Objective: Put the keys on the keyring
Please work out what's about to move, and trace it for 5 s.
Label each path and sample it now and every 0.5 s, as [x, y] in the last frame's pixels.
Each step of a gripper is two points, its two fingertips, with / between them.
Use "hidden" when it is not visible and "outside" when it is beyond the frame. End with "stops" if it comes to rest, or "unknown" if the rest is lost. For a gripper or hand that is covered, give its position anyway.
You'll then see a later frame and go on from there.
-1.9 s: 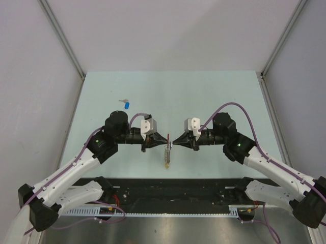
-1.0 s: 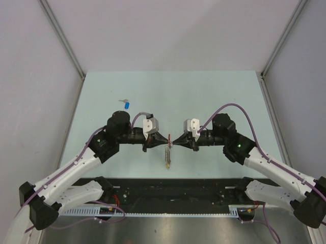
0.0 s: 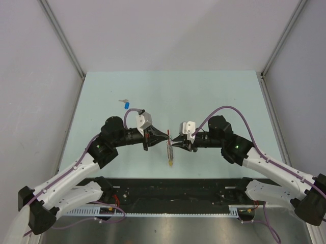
red-handled keyring with keys: [170, 147] [170, 147] [169, 147] [168, 146] [168, 146] [168, 146] [168, 148] [169, 151] [171, 154] [171, 155] [169, 152]
robot's left gripper: [169, 137]/[169, 137] [169, 137]/[169, 137] [169, 137]/[169, 137] [168, 135]/[168, 135] [168, 135]/[168, 135] [168, 135]/[168, 135] [164, 134]/[165, 137] [169, 136]/[169, 143] [171, 145]/[171, 147] [171, 146]/[171, 146] [169, 141]/[169, 141]
robot's right gripper: [172, 144]/[172, 141] [173, 143]/[174, 137] [172, 138]/[173, 135] [171, 139]/[171, 137] [170, 139]/[171, 137] [170, 138]/[170, 138] [173, 142]/[173, 142] [175, 145]/[175, 145] [174, 146]/[174, 146] [175, 145]/[175, 145] [172, 144]/[172, 144]

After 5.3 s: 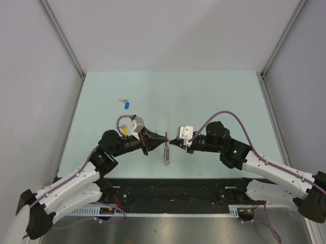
red-handled keyring with keys: [167, 148] [167, 155] [168, 159] [168, 160] [168, 161] [168, 160] [167, 157] [167, 155] [169, 148] [169, 123] [172, 103]
robot's left gripper: [167, 138]/[167, 138] [161, 131]/[165, 139] [164, 139]/[165, 148] [168, 147]/[167, 152] [168, 149]/[168, 153] [168, 148]/[168, 148] [170, 141]/[170, 141] [168, 137]/[169, 139] [160, 129]/[167, 142] [150, 127]/[161, 140] [125, 121]/[142, 131]
robot's right gripper: [169, 142]/[169, 142] [170, 147]/[170, 147] [171, 149]/[171, 149] [171, 151]/[171, 151] [171, 152]/[171, 152] [172, 149]/[172, 149] [171, 146]/[171, 146] [170, 144]/[170, 144] [172, 145]/[172, 145] [172, 129]/[172, 129] [179, 89]/[179, 89]

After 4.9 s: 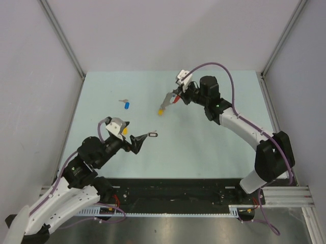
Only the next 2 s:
red-handled keyring with keys: [169, 101] [186, 111] [191, 118] [193, 121] [193, 121]
robot's left gripper: [130, 122]/[146, 134] [111, 122]/[130, 125] [104, 123]/[124, 124] [91, 124]/[110, 123] [84, 127]/[103, 124]
robot's right gripper: [175, 91]/[175, 91] [187, 115]/[187, 115] [197, 132]/[203, 129] [222, 119]/[240, 121] [251, 122]/[269, 126]

